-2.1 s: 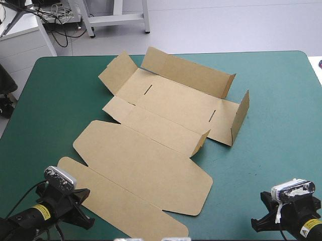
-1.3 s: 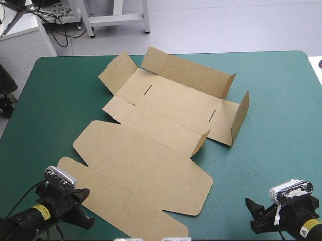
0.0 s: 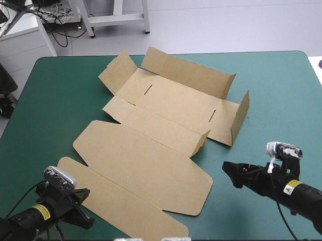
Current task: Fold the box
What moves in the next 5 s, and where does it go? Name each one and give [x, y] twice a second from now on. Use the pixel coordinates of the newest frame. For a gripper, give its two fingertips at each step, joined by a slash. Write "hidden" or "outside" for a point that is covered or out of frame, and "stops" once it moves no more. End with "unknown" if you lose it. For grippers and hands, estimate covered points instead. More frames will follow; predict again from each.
brown cardboard box: [154, 141] [154, 141] [154, 141] [150, 140] [141, 136] [163, 137] [176, 142] [171, 149] [166, 155] [168, 159] [168, 160]
left gripper: [89, 190]/[90, 192] [89, 190]/[90, 192] [89, 190]/[90, 192] [89, 190]/[90, 192] [89, 190]/[90, 192] [83, 177]/[85, 179] [78, 164]/[81, 166] [77, 157]/[79, 159] [75, 149]/[77, 152] [74, 147]/[77, 149] [74, 147]/[76, 149]
right gripper: [223, 166]/[233, 163] [202, 144]/[217, 143] [194, 135]/[210, 140] [195, 136]/[203, 138] [192, 126]/[194, 127] [198, 99]/[200, 99] [195, 88]/[196, 87] [179, 89]/[180, 88] [164, 91]/[165, 89] [160, 95]/[167, 85] [180, 76]/[192, 68]

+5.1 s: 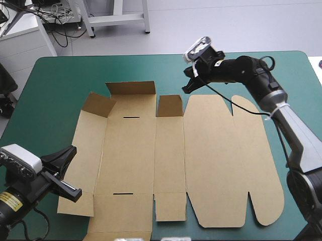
brown cardboard box: [168, 160] [168, 160] [168, 160] [168, 160] [168, 160] [168, 160] [168, 160] [168, 160] [168, 160] [165, 157] [161, 153]
left gripper: [74, 147]/[76, 149] [74, 145]/[76, 147] [85, 126]/[86, 128] [80, 113]/[81, 115] [65, 123]/[64, 126] [68, 134]/[61, 140] [71, 146]/[57, 154] [84, 163]/[70, 170] [90, 168]/[85, 172] [88, 158]/[86, 160] [83, 144]/[81, 146]
right gripper: [184, 72]/[197, 65] [232, 89]/[241, 79] [249, 101]/[256, 89] [259, 138]/[265, 128] [266, 174]/[268, 170] [267, 177]/[269, 174] [267, 181]/[270, 179] [267, 180]/[270, 178] [267, 180]/[270, 177] [269, 174]/[272, 172] [272, 166]/[275, 164]

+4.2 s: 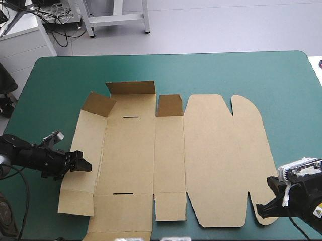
brown cardboard box: [168, 160] [164, 156] [159, 152] [158, 150] [167, 155] [180, 163] [180, 169] stops
left gripper: [91, 168]/[89, 170] [86, 153]/[84, 156] [81, 139]/[79, 141] [85, 119]/[84, 121] [121, 89]/[121, 91] [147, 97]/[146, 100] [149, 106]/[148, 109] [152, 105]/[151, 108] [151, 104]/[150, 106] [150, 102]/[149, 105] [149, 101]/[149, 103]
right gripper: [267, 180]/[270, 177] [270, 172]/[273, 169] [273, 164]/[275, 161] [276, 156]/[279, 153] [281, 150]/[284, 148] [281, 152]/[284, 150] [281, 151]/[284, 149] [278, 147]/[281, 145] [269, 131]/[271, 129] [257, 104]/[259, 102] [245, 77]/[247, 75]

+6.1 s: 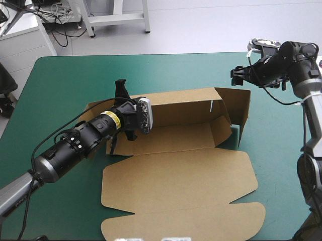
left gripper: [144, 98]/[144, 100] [145, 98]/[144, 100] [145, 98]/[145, 100] [147, 98]/[147, 100] [150, 98]/[149, 100] [152, 98]/[151, 100] stops
right gripper: [234, 70]/[236, 68] [228, 81]/[229, 78] [225, 95]/[227, 92] [220, 107]/[222, 105] [212, 117]/[213, 115] [206, 124]/[207, 122] [208, 119]/[209, 116] [210, 119]/[211, 117] [207, 131]/[208, 129] [206, 133]/[207, 131] [207, 124]/[209, 122]

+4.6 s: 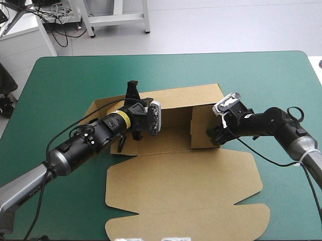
brown cardboard box: [178, 164] [178, 164] [179, 164] [182, 165] [189, 165] [194, 161] [194, 161] [194, 162] [196, 163] [197, 165] [195, 161]
left gripper: [153, 99]/[152, 101] [153, 99]/[152, 102] [153, 101]/[152, 104] [157, 103]/[153, 114] [159, 107]/[155, 133] [142, 106]/[143, 132] [101, 80]/[102, 90] [75, 75]/[77, 77] [65, 91]/[67, 93] [55, 106]/[57, 108] [54, 108]/[55, 110]
right gripper: [206, 133]/[207, 131] [207, 122]/[209, 120] [212, 115]/[222, 110] [219, 112]/[228, 107] [223, 108]/[229, 105] [230, 106]/[233, 104] [230, 106]/[233, 104] [231, 106]/[234, 104] [233, 105]/[236, 103] [234, 105]/[237, 103] [229, 104]/[234, 101]

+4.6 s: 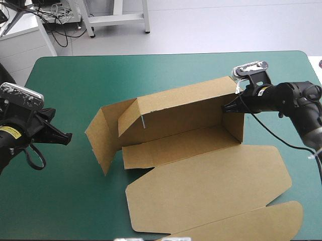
brown cardboard box: [197, 165] [195, 160] [193, 155] [190, 151] [190, 151] [191, 152] [192, 154] [201, 140] [209, 125] [209, 121] [207, 120]
left gripper: [54, 108]/[55, 110] [54, 108]/[55, 110] [53, 108]/[55, 110] [53, 108]/[55, 110] [53, 108]/[55, 110] [54, 109]/[55, 111] [54, 109]/[56, 111] [51, 109]/[52, 111] [50, 110]/[51, 112] [67, 110]/[68, 112] [84, 111]/[85, 113]
right gripper: [234, 104]/[237, 103] [228, 103]/[234, 101] [221, 102]/[230, 100] [215, 101]/[227, 98] [214, 105]/[226, 101] [216, 107]/[225, 103] [219, 108]/[224, 106] [236, 92]/[240, 91] [254, 75]/[257, 73] [260, 69]/[263, 67] [260, 67]/[263, 65]

